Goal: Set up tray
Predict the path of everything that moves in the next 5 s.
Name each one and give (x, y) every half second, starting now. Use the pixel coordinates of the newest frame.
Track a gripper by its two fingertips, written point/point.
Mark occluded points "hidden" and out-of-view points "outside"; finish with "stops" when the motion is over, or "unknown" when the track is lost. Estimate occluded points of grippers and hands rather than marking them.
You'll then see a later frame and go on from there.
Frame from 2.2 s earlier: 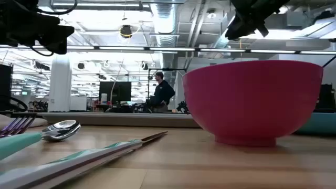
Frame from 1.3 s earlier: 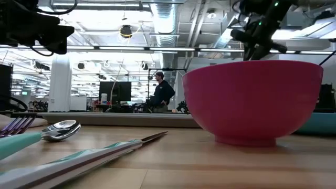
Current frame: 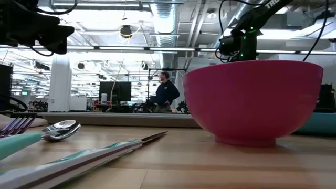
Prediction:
white mug: hidden hidden hidden hidden hidden hidden hidden (190, 94) (193, 103) (191, 106) (190, 106)
robot's right gripper: (242, 93)/(246, 93) (243, 93)/(246, 93) (246, 94)/(249, 94) (244, 100)/(247, 100) (245, 100)/(245, 100) (233, 85)/(233, 85) (202, 62)/(202, 62) (188, 80)/(188, 80) (188, 92)/(188, 92) (186, 93)/(186, 93) (185, 93)/(186, 93)

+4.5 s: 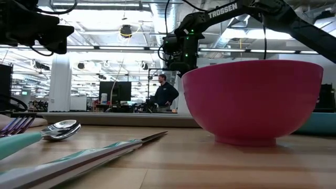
robot's right gripper: (186, 93)/(186, 93) (185, 93)/(186, 93) (180, 78)/(181, 79) (200, 22)/(201, 24) outside (259, 43)/(260, 45) (262, 71)/(266, 73) (327, 79)/(328, 82) outside outside outside

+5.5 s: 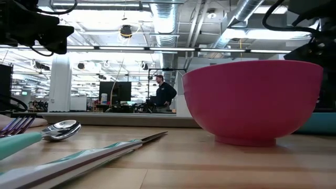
teal plate: (323, 123) (294, 100) (266, 76) (225, 80) (180, 92) (169, 102) (169, 107) (171, 111) (172, 114) stops
robot's right gripper: outside outside (284, 65)/(284, 65) (219, 48)/(219, 48) (178, 72)/(178, 72) (166, 99)/(166, 99) (173, 100)/(173, 101) (173, 99)/(173, 100) (175, 71)/(175, 73) outside (226, 44)/(222, 47)

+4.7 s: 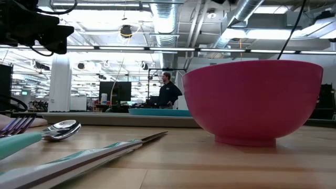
pink bowl: (252, 101) (252, 101) (252, 101) (252, 101) (254, 100) (241, 86) (184, 70) (173, 77) (177, 90) (181, 102) (181, 102)
robot's right gripper: (236, 3)/(232, 7) (216, 64)/(213, 67) (217, 69)/(212, 72) (217, 85)/(212, 87) (223, 93)/(221, 94) (218, 91)/(218, 92) (176, 65)/(176, 65) (183, 77)/(183, 77) (185, 96)/(185, 96) (192, 98)/(193, 99) (191, 98)/(193, 98)

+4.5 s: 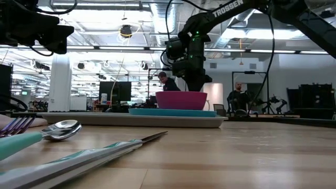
robot's left gripper: (73, 29)/(59, 22) (73, 29)/(59, 22) (73, 29)/(59, 22) (73, 29)/(59, 22) (73, 29)/(59, 22) (72, 29)/(59, 22) (73, 29)/(59, 22) (72, 29)/(59, 22) (73, 29)/(59, 22) (73, 29)/(59, 22) (67, 23)/(51, 8)
robot's right gripper: (192, 98)/(193, 99) (191, 98)/(193, 98) (182, 64)/(184, 66) (192, 5)/(192, 9) outside outside outside outside/(279, 1) (264, 42)/(262, 46) (262, 49)/(261, 52) (262, 49)/(261, 52)

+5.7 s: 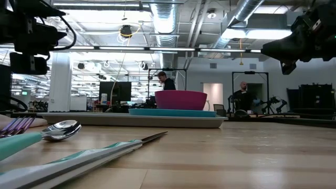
folded pale napkin: (12, 123) (12, 123) (12, 123) (12, 123) (12, 123) (13, 123) (26, 125) (33, 124) (29, 124) (29, 124) (28, 127)
purple metal fork: (9, 131) (9, 131) (9, 131) (9, 131) (9, 131) (9, 131) (18, 132) (31, 133) stops
robot's left gripper: (66, 34)/(65, 16) (49, 66)/(55, 51) outside outside outside outside (33, 128)/(35, 127) (37, 118)/(38, 117) (33, 101)/(34, 103) (21, 115)/(23, 117) (16, 128)/(19, 130)

